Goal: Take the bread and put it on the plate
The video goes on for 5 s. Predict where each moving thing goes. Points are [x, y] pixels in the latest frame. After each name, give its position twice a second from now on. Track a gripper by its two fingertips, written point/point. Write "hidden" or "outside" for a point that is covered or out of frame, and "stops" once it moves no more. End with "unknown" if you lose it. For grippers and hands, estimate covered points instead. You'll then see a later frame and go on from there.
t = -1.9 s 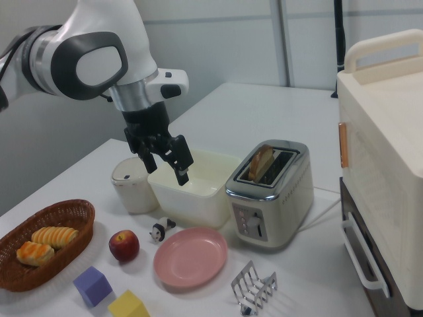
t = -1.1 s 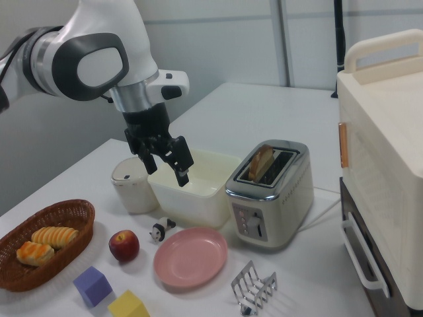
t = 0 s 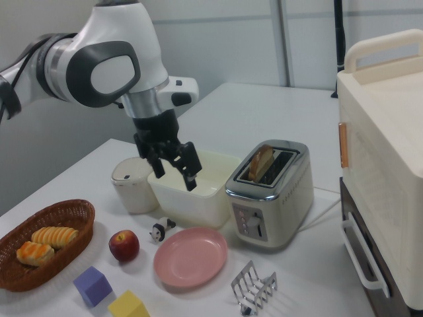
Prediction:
slice of bread: [261, 174] [261, 174] [261, 174] [261, 174] [261, 174] [261, 174] [261, 174] [261, 174] [263, 174] [263, 168] [260, 157]
gripper: [191, 189]/[163, 178] [227, 180]/[198, 169] [246, 172]/[217, 162] [247, 176]/[220, 168] [253, 167]/[225, 159] [262, 168]/[235, 162] [271, 166]/[244, 161] [273, 175]/[249, 170] [265, 172]/[256, 171] [262, 172]/[259, 171] [262, 171]/[259, 170]

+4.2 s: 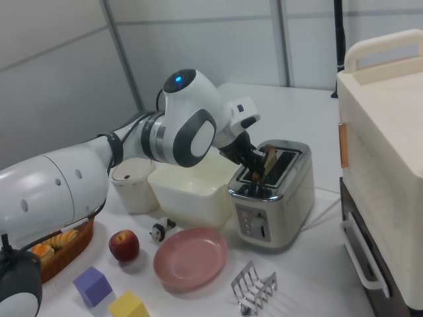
slice of bread: [264, 174] [261, 163] [259, 152] [257, 141] [235, 130] [207, 128] [174, 144] [174, 171] [175, 195] [181, 210] [187, 226]
gripper: [263, 172]/[257, 171] [262, 172]/[259, 171] [261, 166]/[259, 166] [251, 136]/[248, 135] [222, 106]/[219, 106] [201, 124]/[198, 124] [167, 136]/[164, 136] [170, 165]/[167, 165] [172, 184]/[169, 184] [177, 205]/[174, 204] [188, 216]/[184, 215]

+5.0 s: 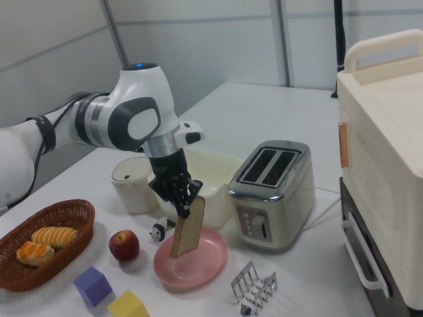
slice of bread: [188, 227] [185, 228] [182, 228] [179, 228] [173, 237] [166, 246] stops
gripper: [187, 216]/[184, 215] [181, 217]/[177, 217] [180, 218]/[177, 218] [178, 217]/[175, 217] [184, 217]/[168, 216] [190, 213]/[161, 212] [192, 214]/[163, 212] [202, 210]/[173, 207] [213, 196]/[184, 192] [221, 180]/[193, 170] [202, 175]/[174, 162]

